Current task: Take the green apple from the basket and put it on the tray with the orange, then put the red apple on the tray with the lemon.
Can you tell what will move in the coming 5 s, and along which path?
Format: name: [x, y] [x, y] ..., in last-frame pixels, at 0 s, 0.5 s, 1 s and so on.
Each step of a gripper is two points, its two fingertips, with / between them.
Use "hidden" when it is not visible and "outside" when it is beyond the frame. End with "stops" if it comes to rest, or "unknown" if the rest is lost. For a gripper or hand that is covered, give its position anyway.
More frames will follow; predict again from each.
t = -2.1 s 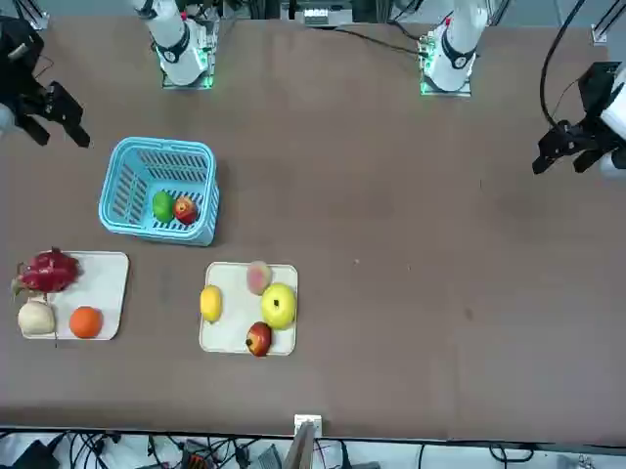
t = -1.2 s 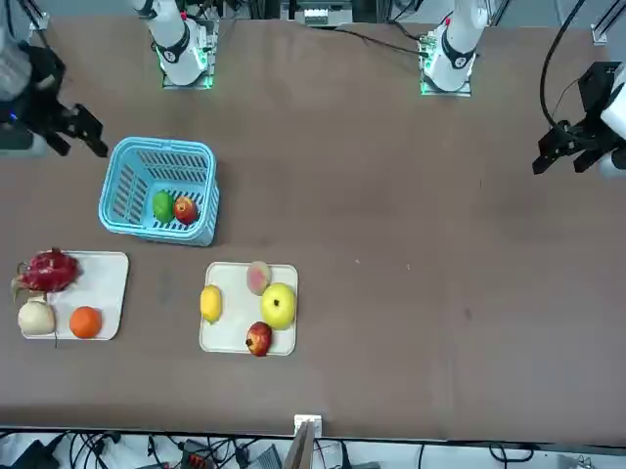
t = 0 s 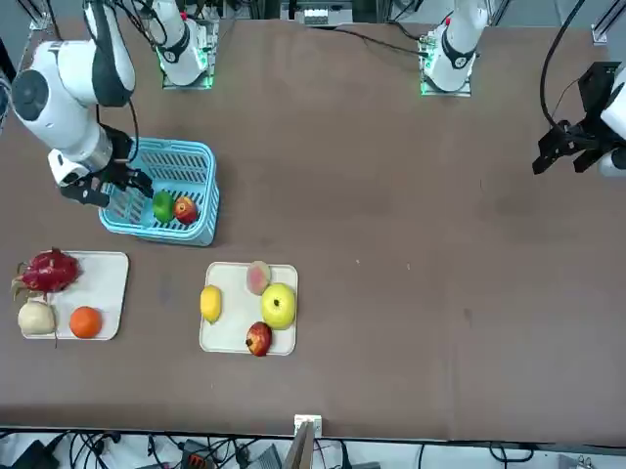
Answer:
left gripper: [124, 191]/[152, 195] [136, 193]/[158, 199] [146, 200]/[160, 208] [154, 205]/[163, 214] [158, 204]/[167, 215] [162, 203]/[172, 217] stops

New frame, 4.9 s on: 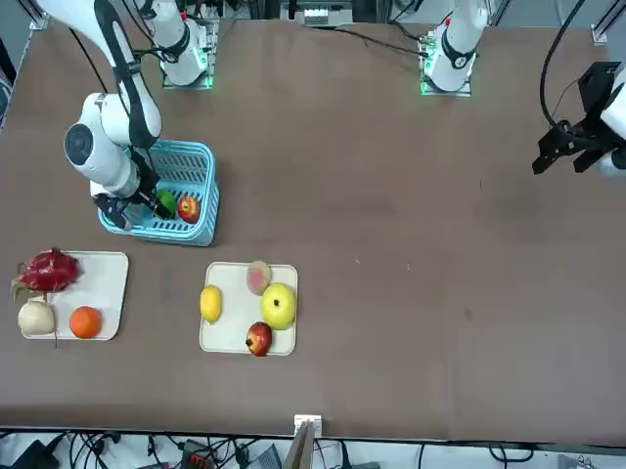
green apple: [165, 203] [167, 203] [167, 203] [160, 192] [128, 184] [83, 210] [70, 265] [95, 275] stops
left gripper: [160, 199]/[170, 218] [164, 198]/[173, 217] [164, 197]/[173, 217] [158, 184]/[164, 204] [127, 176]/[132, 196] [83, 203]/[89, 221] [69, 260]/[77, 277] [93, 269]/[102, 285] [86, 265]/[94, 280] [78, 261]/[87, 274] [91, 229]/[99, 239]

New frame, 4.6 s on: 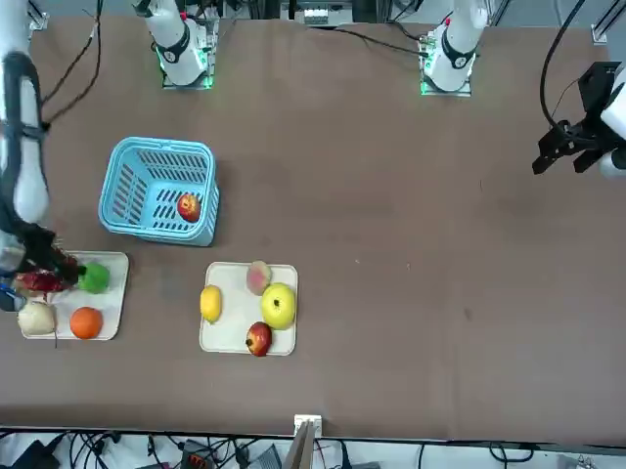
left gripper: [76, 260]/[85, 273] [97, 219]/[103, 228] [131, 191]/[136, 199] [167, 182]/[171, 194] [183, 182]/[184, 196] [187, 186]/[189, 201] [190, 191]/[193, 207] [191, 193]/[193, 210] [191, 195]/[191, 213] [193, 197]/[190, 214] [197, 199]/[189, 214]

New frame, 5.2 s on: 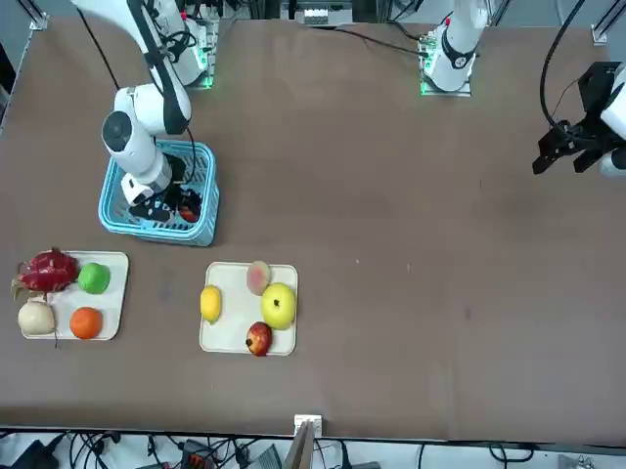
red apple: [189, 207] [189, 207] [189, 207] [189, 207] [189, 207] [190, 208] [190, 208] [190, 208] [190, 207] [183, 199] [169, 188]
left gripper: [199, 199]/[189, 215] [200, 208]/[179, 211] [200, 209]/[179, 211] [200, 210]/[179, 211] [200, 210]/[179, 211] [201, 208]/[182, 212] [201, 207]/[182, 212] [201, 207]/[182, 212] [201, 206]/[182, 211] [194, 200]/[174, 203] [180, 190]/[157, 190]

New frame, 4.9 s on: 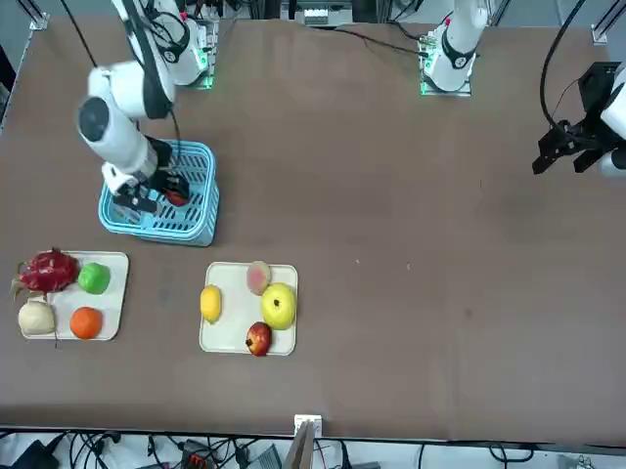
red apple: [177, 191] [144, 176] [137, 201] [169, 229] [201, 257] [234, 284] stops
left gripper: [188, 193]/[165, 194] [156, 179]/[130, 178] [150, 212]/[127, 200] [180, 242]/[161, 225] [210, 271]/[194, 250] [241, 301]/[228, 276] [240, 300]/[227, 274] [236, 303]/[224, 275] [222, 304]/[211, 278] [199, 303]/[190, 284] [153, 273]/[136, 261]

